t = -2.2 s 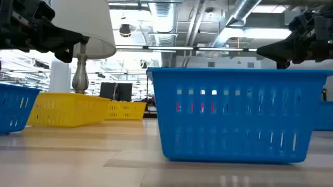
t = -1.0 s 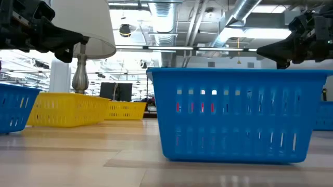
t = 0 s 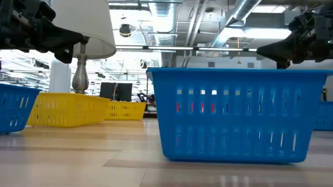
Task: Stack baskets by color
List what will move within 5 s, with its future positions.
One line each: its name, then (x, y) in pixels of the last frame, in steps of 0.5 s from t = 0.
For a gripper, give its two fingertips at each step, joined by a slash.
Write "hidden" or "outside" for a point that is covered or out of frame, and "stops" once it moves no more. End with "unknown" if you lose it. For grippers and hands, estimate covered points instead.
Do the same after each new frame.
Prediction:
blue plastic basket: (4, 108) (4, 108) (4, 108) (4, 108) (4, 108) (4, 108) (4, 108) (4, 108) (4, 108) (12, 94) (49, 22)
robot's left gripper: (83, 40)/(83, 40) (87, 42)/(87, 42) (89, 27)/(89, 27) outside (74, 28)/(76, 11) (65, 29)/(66, 10) (16, 33)/(7, 6) outside outside outside (13, 20)/(13, 20)
robot's right gripper: (259, 50)/(258, 52) (257, 45)/(256, 49) (269, 1)/(267, 5) (257, 2)/(257, 6) (292, 63)/(294, 64) (294, 76)/(302, 77) (303, 71)/(313, 73) (294, 71)/(301, 73) (301, 67)/(306, 71) (323, 62)/(321, 68) (332, 36)/(324, 44)

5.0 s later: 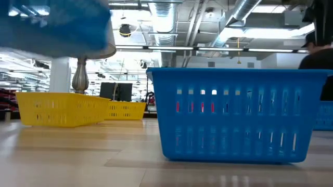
blue plastic basket: (49, 22) (176, 0) (194, 23) (201, 29) (201, 28) (196, 51) (197, 84) (196, 97) (196, 102) stops
blue plastic basket: (237, 114) (237, 114) (237, 114) (236, 114) (225, 114) (204, 113) (194, 113) stops
robot's left gripper: (13, 20)/(13, 20) (151, 14)/(151, 14) (155, 48)/(155, 48) (155, 60)/(155, 60) (154, 69)/(154, 69) (152, 71)/(155, 69) (152, 76)/(165, 66) (161, 45)/(175, 30) (166, 35)/(173, 28) (163, 84)/(169, 81) (166, 102)/(173, 99)
robot's right gripper: (332, 36)/(324, 44) outside outside outside outside outside outside outside outside outside outside

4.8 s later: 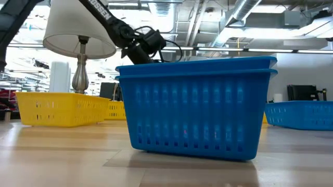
robot's left gripper: (167, 100)/(173, 97) (166, 105)/(172, 102) (167, 107)/(173, 104) (170, 106)/(170, 106) (181, 84)/(181, 84) (187, 48)/(187, 48) (180, 57)/(180, 57) (179, 73)/(179, 73) (181, 84)/(182, 84) (180, 85)/(191, 79) (186, 49)/(199, 35)

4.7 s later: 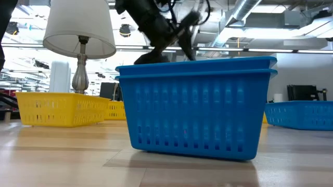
red plastic basket: hidden hidden hidden hidden (308, 117) (308, 117) (308, 117) (308, 117) (307, 114) (299, 98) (264, 68)
robot's left gripper: (182, 77)/(196, 67) (185, 32)/(198, 16) (185, 28)/(197, 12) (184, 31)/(197, 16) (214, 18)/outside (260, 55)/(274, 45) (259, 100)/(273, 96) (260, 104)/(268, 101) (269, 96)/(269, 95) (272, 75)/(272, 75) (231, 35)/(231, 35)

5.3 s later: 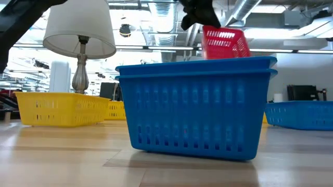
red plastic basket: (226, 49) (200, 55) (204, 56) (205, 61) (206, 65) (204, 65) (200, 70) (200, 72) hidden hidden hidden
robot's left gripper: (218, 28)/(218, 28) (201, 37)/(201, 37) (206, 36)/(206, 36) (207, 15)/(207, 15) (210, 45)/(210, 45) (209, 43)/(209, 43) (202, 52)/(202, 52) (200, 55)/(200, 49) (188, 62)/(188, 48) (180, 17)/outside outside
robot's right gripper: outside outside outside outside outside outside outside outside outside outside (322, 63)/(322, 63)

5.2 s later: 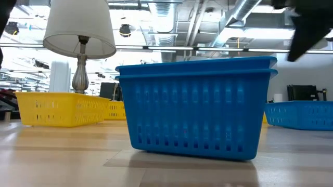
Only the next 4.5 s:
yellow plastic basket: (123, 111) (123, 111) (123, 111) (123, 111) (132, 111) (146, 111) hidden hidden hidden hidden
robot's left gripper: outside (161, 6)/(161, 2) (136, 56)/(140, 55) (133, 91)/(138, 91) (144, 104)/(148, 104) (180, 87)/(185, 83) (196, 56)/(199, 51) (192, 27)/(193, 18) (171, 8)/outside (162, 14)/(164, 8)
robot's right gripper: (287, 61)/(290, 61) (262, 57)/(267, 56) (254, 56)/(260, 55) (235, 62)/(243, 62) (232, 65)/(240, 64) (234, 65)/(241, 65) (256, 84)/(263, 81) (246, 97)/(252, 95) (245, 110)/(252, 109) (193, 87)/(198, 89)

